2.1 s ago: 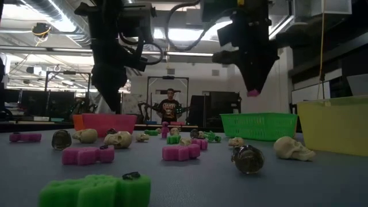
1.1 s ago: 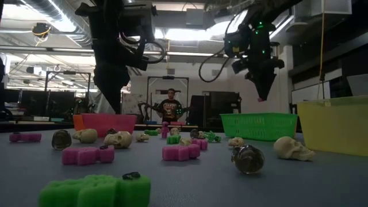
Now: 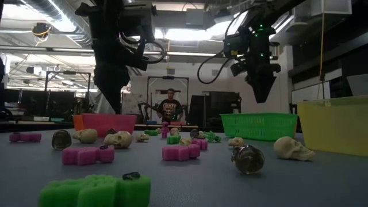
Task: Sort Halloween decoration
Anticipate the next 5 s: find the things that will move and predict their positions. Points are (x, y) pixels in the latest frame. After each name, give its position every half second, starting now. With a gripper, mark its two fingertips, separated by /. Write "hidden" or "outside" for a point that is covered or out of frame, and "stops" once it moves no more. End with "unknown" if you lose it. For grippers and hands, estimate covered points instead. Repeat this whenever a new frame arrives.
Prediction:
robot's left gripper: (117, 105)/(117, 110) (118, 105)/(118, 110) (123, 102)/(124, 104) (172, 78)/(177, 75) (212, 77)/(216, 74) (214, 130)/(217, 133) (212, 140)/(215, 143) (211, 140)/(215, 144) (212, 141)/(214, 144) (212, 142)/(213, 143) (211, 135)/(211, 135)

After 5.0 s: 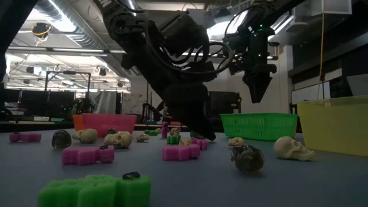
robot's left gripper: (211, 135)/(211, 135) (189, 102)/(189, 103) (149, 69)/(149, 70) (123, 75)/(124, 75) (113, 81)/(113, 81) (103, 97)/(103, 98) (100, 109)/(102, 110) stops

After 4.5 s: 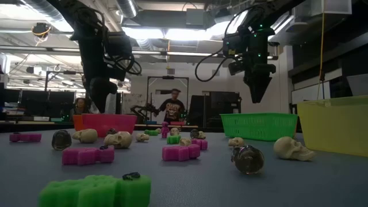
robot's right gripper: (258, 103)/(255, 103) (260, 103)/(259, 103) (263, 96)/(263, 97) (244, 72)/(240, 74) (237, 45)/(223, 51) (239, 92)/(221, 93) (248, 133)/(228, 129) (243, 144)/(223, 139) (244, 149)/(224, 143) (246, 149)/(227, 143) (239, 147)/(231, 145)

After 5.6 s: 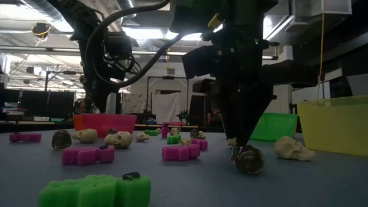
small beige skull: (235, 142) (234, 105) (244, 91) (243, 95) (242, 98) (242, 99) hidden hidden hidden hidden hidden
robot's left gripper: (100, 108)/(103, 111) (100, 108)/(103, 111) (100, 108)/(103, 111) (100, 108)/(103, 111) (100, 108)/(103, 111) (100, 108)/(103, 111) (100, 108)/(103, 111) (100, 108)/(103, 111) (100, 108)/(104, 111) (121, 106)/(126, 106) (150, 90)/(154, 88)
robot's right gripper: (239, 147)/(233, 145) (237, 107)/(232, 107) (247, 94)/(244, 93) (245, 99)/(243, 98) (245, 100)/(244, 100) (245, 100)/(244, 100) (246, 100)/(242, 100) (246, 101)/(241, 100) (242, 101)/(238, 100) stops

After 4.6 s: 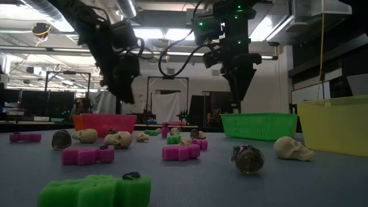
green toy figure: (151, 133) (151, 133) (151, 133) (151, 133) (151, 133) (145, 132) (145, 132) (144, 132) (144, 131) (144, 131) hidden
robot's left gripper: (129, 103)/(134, 102) (152, 88)/(156, 86) (161, 98)/(164, 95) (162, 121)/(164, 120) (153, 127)/(154, 128) (149, 131)/(150, 133) (148, 132)/(149, 133) (148, 133)/(148, 133) (148, 133)/(148, 133) (156, 123)/(156, 123) (148, 100)/(148, 100)
robot's right gripper: (240, 101)/(236, 100) (243, 101)/(238, 100) (254, 85)/(248, 85) (254, 77)/(248, 79) stops

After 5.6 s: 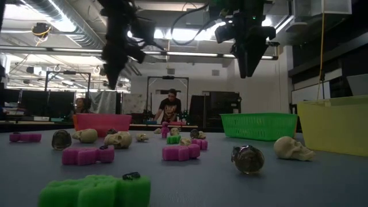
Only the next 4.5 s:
robot's left gripper: (113, 88)/(113, 89) (96, 100)/(96, 100) (91, 112)/(91, 112) (92, 113)/(93, 113) (93, 112)/(97, 113) (93, 112)/(97, 113) (93, 112)/(97, 113) (94, 112)/(99, 113) (95, 112)/(100, 113) (101, 111)/(105, 111)
robot's right gripper: (248, 77)/(243, 78) (245, 77)/(240, 78) (242, 77)/(238, 78) (239, 76)/(235, 78) (223, 73)/(219, 74) (197, 63)/(195, 62) (186, 80)/(186, 80) (181, 106)/(182, 105) (176, 117)/(176, 115) (177, 119)/(177, 118)

